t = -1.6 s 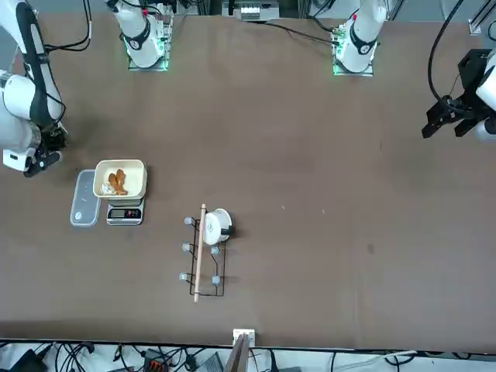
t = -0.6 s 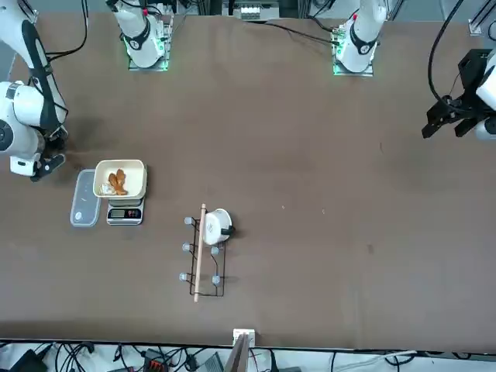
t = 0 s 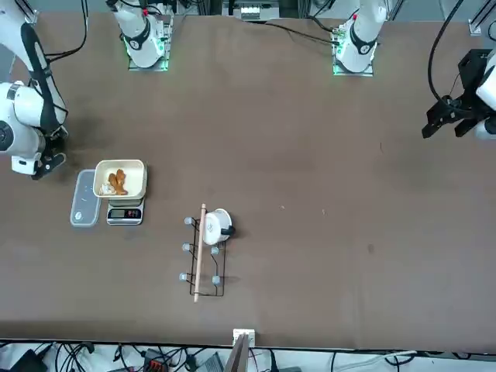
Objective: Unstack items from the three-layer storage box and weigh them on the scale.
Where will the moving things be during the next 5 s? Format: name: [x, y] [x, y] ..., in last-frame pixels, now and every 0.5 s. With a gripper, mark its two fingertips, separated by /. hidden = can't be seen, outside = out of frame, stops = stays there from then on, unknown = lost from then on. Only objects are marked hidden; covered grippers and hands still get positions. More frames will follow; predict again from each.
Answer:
dark drawer with orange handle: hidden hidden hidden hidden hidden hidden [54, 145] [58, 152] [60, 154] stops
left gripper: [59, 143]/[51, 148] [58, 144]/[52, 148] [57, 144]/[53, 147] [57, 144]/[53, 147] [57, 144]/[53, 147] [59, 147]/[55, 150] [65, 155]/[61, 158] [68, 162]/[65, 165] [71, 163]/[64, 167] [70, 158]/[60, 165] [62, 148]/[49, 156]

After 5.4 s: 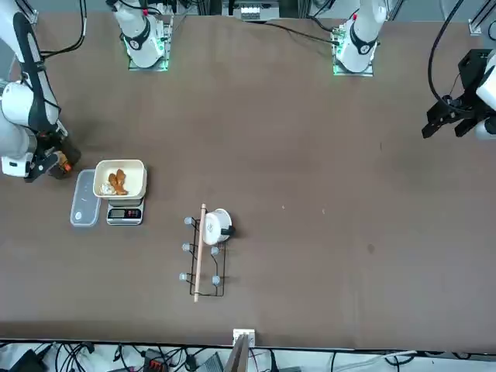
fried chicken piece: [60, 159] [60, 159] [60, 159] [60, 159] [64, 161] [69, 164] [98, 176] [134, 180] stops
left gripper: [63, 150]/[51, 158] [64, 153]/[53, 161] [64, 156]/[56, 162] [64, 157]/[57, 162] [68, 157]/[61, 164] [74, 158]/[66, 167] [103, 166]/[96, 175] [112, 170]/[105, 175] [71, 159]/[61, 168] stops

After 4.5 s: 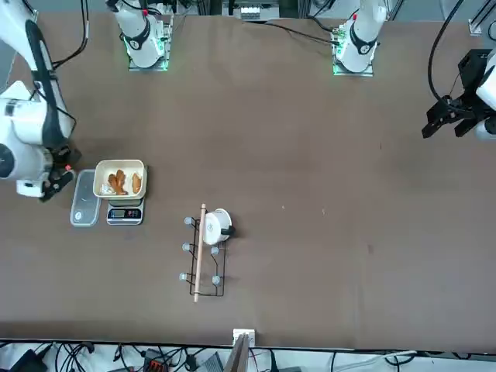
dark drawer with orange handle: [62, 155] [60, 152] [57, 148] [55, 145] [51, 139] [47, 135] stops
left gripper: [72, 162]/[64, 168] [69, 160]/[63, 165] [67, 157]/[61, 161] [64, 155]/[60, 158] [60, 149]/[56, 152] [57, 145]/[53, 148] [58, 144]/[53, 147] [58, 146]/[53, 150] [57, 153]/[54, 157] [56, 160]/[55, 165] [47, 161]/[47, 166]

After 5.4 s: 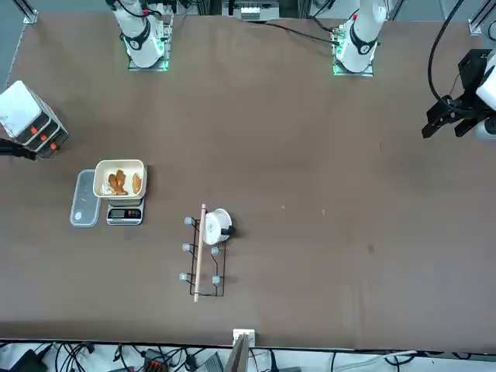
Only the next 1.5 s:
left gripper: [36, 154]/[35, 159] [32, 139]/[30, 145] [60, 137]/[48, 141] [88, 135]/[66, 136]

